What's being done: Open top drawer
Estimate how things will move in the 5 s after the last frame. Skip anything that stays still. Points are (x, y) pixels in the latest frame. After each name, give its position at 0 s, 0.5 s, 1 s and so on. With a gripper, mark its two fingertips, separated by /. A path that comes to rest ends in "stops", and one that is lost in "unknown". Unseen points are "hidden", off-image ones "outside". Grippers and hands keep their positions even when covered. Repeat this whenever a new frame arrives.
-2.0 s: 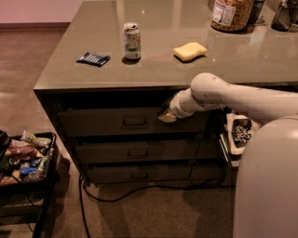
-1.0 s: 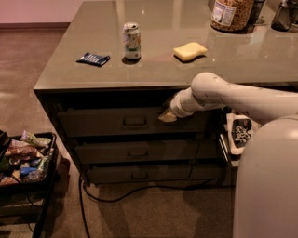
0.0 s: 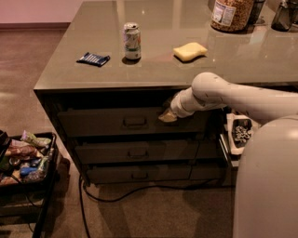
grey drawer with metal handle: (133, 117) (133, 117) (133, 117) (133, 118) (133, 120) (133, 120) (133, 119) (133, 120) (133, 124) stops
robot gripper: (159, 118)/(162, 108) (159, 118)/(162, 108) (160, 118)/(162, 108) (160, 119)/(163, 109) (159, 121)/(163, 111) (159, 122)/(164, 109) (160, 123)/(165, 108) (160, 124)/(166, 109) (162, 124)/(165, 115) (162, 128)/(173, 107) (159, 140)/(179, 104)

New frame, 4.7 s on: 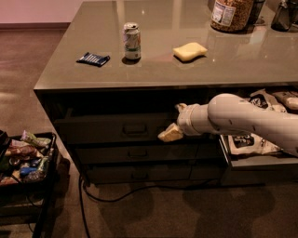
robot gripper: (159, 137)/(176, 106) (158, 142)/(180, 102) (156, 138)/(179, 96) (155, 132)/(176, 92) (154, 125)/(169, 95) (155, 117)/(162, 101) (158, 111)/(160, 108) (158, 111)/(160, 108) (159, 110)/(160, 106) stops

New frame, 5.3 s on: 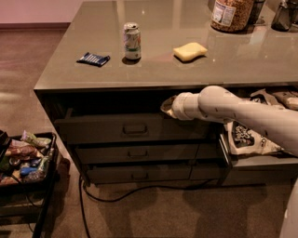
grey drawer with metal handle: (133, 123) (133, 125) (133, 128) stops
robot gripper: (161, 110)/(162, 107) (161, 113)/(162, 110) (162, 118)/(162, 115) (163, 125)/(164, 122) (165, 132)/(166, 129) (162, 128)/(163, 125) (157, 115)/(158, 112) (156, 110)/(157, 106) (156, 111)/(157, 107) (160, 114)/(161, 111) (163, 118)/(164, 115)

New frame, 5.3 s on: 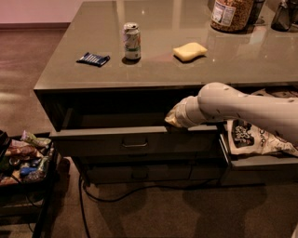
grey drawer with metal handle: (133, 130) (133, 130) (133, 130) (133, 130) (133, 130) (133, 131) (133, 135) (133, 139) (133, 144) (133, 146) (133, 148)
robot gripper: (165, 120)/(166, 117) (165, 117)/(166, 115) (166, 116)/(167, 114) (168, 116)/(169, 113) (169, 118)/(169, 115) (168, 122)/(169, 119) (167, 129)/(168, 126) (165, 137)/(166, 134) (164, 144)/(165, 140) (163, 149)/(164, 145) (162, 148)/(163, 145)

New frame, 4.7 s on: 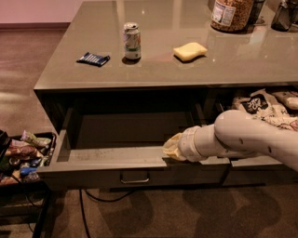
grey drawer with metal handle: (133, 147) (133, 148) (133, 149) (133, 149) (133, 150) (133, 152) (133, 154) (133, 158) (133, 161) (133, 167) (133, 171)
robot gripper: (163, 150)/(164, 147) (162, 147)/(162, 144) (161, 142)/(162, 139) (168, 145)/(169, 142) (172, 151)/(173, 148) (173, 155)/(174, 152) (172, 159)/(173, 156) (174, 165)/(175, 161) (173, 173)/(174, 170) (173, 177)/(174, 174) (173, 185)/(174, 181)

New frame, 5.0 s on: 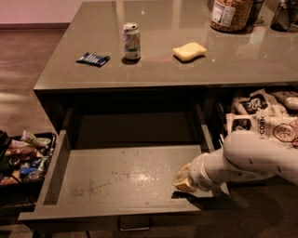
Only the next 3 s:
robot gripper: (173, 185)/(174, 181) (169, 175)/(170, 172) (164, 157)/(165, 154) (167, 146)/(168, 142) (178, 140)/(179, 137) (196, 137)/(197, 133) (208, 134)/(210, 131)

